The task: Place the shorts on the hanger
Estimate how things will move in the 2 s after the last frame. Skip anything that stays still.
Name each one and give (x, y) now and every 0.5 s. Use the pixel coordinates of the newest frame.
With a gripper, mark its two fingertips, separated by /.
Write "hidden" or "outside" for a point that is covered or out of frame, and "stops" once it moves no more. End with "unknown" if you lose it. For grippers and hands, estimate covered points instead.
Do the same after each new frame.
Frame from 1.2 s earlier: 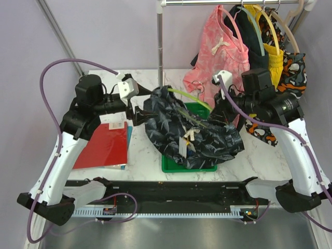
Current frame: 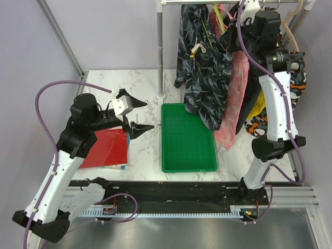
dark leaf-patterned shorts: (204, 65) (201, 65) (204, 69) (206, 72) (206, 72)
robot's left gripper: (148, 105)/(154, 125) (147, 108)/(154, 128) (146, 112)/(154, 130) (131, 104)/(144, 117) (108, 126)/(125, 132)
robot's right gripper: (221, 38)/(221, 38) (215, 38)/(216, 38) (209, 37)/(227, 34) (223, 63)/(244, 50) (217, 123)/(233, 112)

